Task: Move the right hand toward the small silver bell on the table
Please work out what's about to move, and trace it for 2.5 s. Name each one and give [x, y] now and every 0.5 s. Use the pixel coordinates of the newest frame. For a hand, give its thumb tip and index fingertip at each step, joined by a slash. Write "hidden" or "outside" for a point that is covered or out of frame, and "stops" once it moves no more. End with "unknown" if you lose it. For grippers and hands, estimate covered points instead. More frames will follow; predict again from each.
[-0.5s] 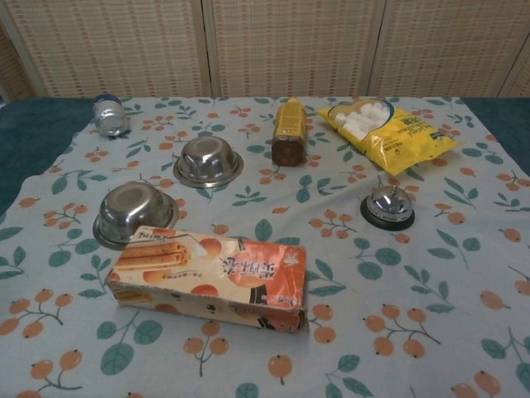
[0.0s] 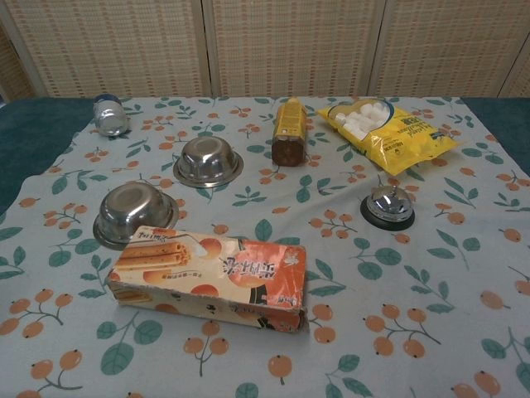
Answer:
black and silver robot hand: outside [528, 182]/[464, 155] [422, 197]/[373, 174] [393, 202]/[350, 182] [393, 199]/[350, 179] [395, 192]/[352, 171]

